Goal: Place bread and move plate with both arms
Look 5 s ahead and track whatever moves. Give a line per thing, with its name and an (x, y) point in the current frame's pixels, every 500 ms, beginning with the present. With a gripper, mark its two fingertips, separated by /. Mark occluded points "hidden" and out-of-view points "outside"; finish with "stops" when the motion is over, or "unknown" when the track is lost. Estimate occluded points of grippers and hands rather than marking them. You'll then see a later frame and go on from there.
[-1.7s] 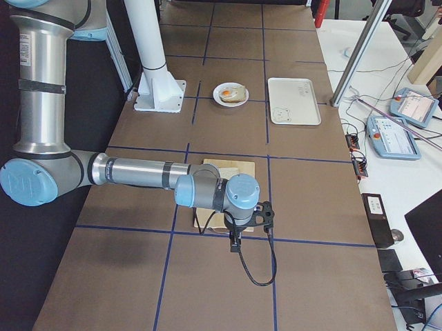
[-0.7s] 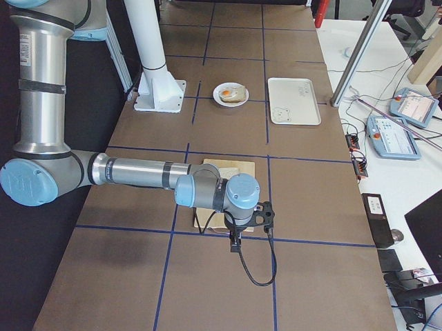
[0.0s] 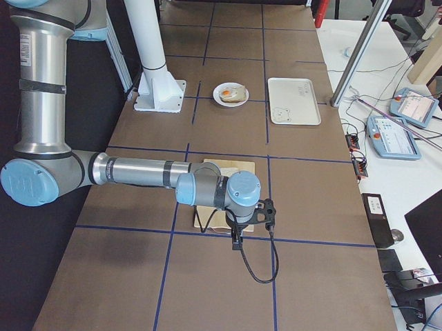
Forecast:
robot's right gripper: (236, 218)/(236, 243) (239, 212)/(240, 237) (236, 201)/(237, 226) (231, 182)/(229, 205) (232, 169)/(229, 190) (228, 174)/(226, 193) (229, 173)/(227, 191) (228, 178)/(226, 195) (228, 181)/(225, 197) (227, 183)/(225, 195) (227, 187)/(226, 190)

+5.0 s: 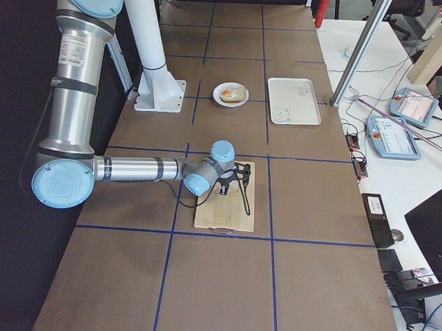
bread slice: (225, 179) (225, 178) (230, 169) (238, 156) (249, 121) (249, 99) (239, 94) (230, 90) stops
robot's right gripper: (227, 187)/(226, 190) (227, 185)/(227, 187) (229, 175)/(228, 176) (239, 156)/(239, 158) (254, 111)/(254, 112) (244, 87)/(243, 88) (236, 88)/(236, 89) (235, 91)/(235, 92) (232, 94)/(232, 95) (233, 92)/(233, 96) (246, 86)/(244, 102)

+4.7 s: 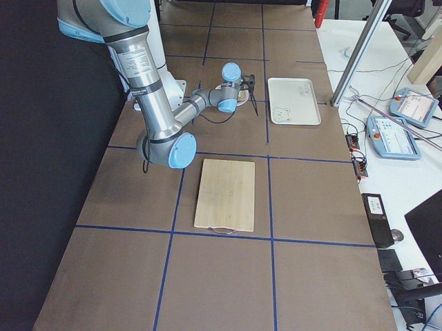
robot's left gripper: outside outside (260, 9)/(261, 12) (262, 28)/(264, 29) (254, 48)/(259, 47) (241, 66)/(246, 66) (236, 79)/(239, 79) (233, 83)/(236, 83) (229, 86)/(231, 86) (227, 87)/(228, 88) (227, 88)/(228, 88)
robot's right gripper: (237, 89)/(237, 98) (256, 90)/(255, 107) (273, 110)/(275, 127) (279, 142)/(285, 159) (275, 168)/(282, 187) (263, 185)/(270, 206) (257, 187)/(263, 209) stops

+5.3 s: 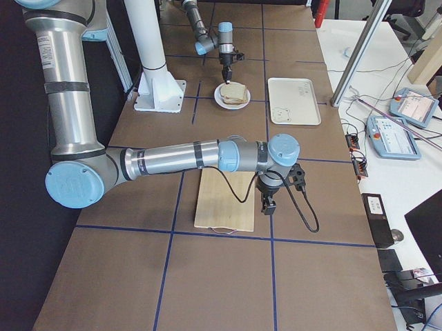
bread slice: (233, 91) (239, 89) (248, 88) (265, 88) (282, 88) (295, 89) stops
white plate with egg toast: (232, 95) (237, 93) (246, 92) (263, 92) (280, 92) (293, 93) stops
robot's left gripper: (228, 87)/(229, 87) (231, 84)/(231, 83) (239, 81)/(239, 81) (255, 84)/(255, 83) (275, 83)/(275, 83) (282, 88)/(283, 88) (285, 87)/(286, 86) (283, 82)/(292, 77) (286, 52)/(295, 50) (281, 15)/(285, 16) outside
robot's right gripper: (258, 188)/(264, 210) (263, 188)/(269, 211) (256, 194)/(262, 217) (255, 195)/(261, 218) (256, 195)/(261, 218) (256, 195)/(262, 218) (258, 194)/(262, 217) (258, 194)/(263, 217) (257, 194)/(262, 218) (256, 196)/(260, 219) (255, 197)/(258, 221)

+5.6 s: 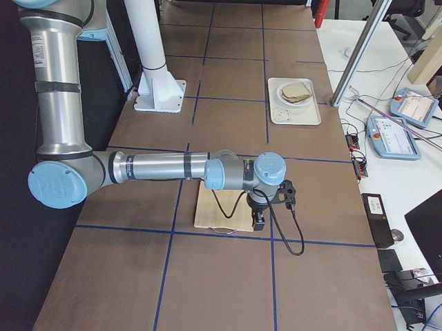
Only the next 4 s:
robot's right gripper: (252, 202)/(255, 225) (251, 207)/(253, 231) (247, 218)/(246, 243) (240, 224)/(237, 250) (239, 227)/(237, 253) (236, 221)/(234, 247) stops

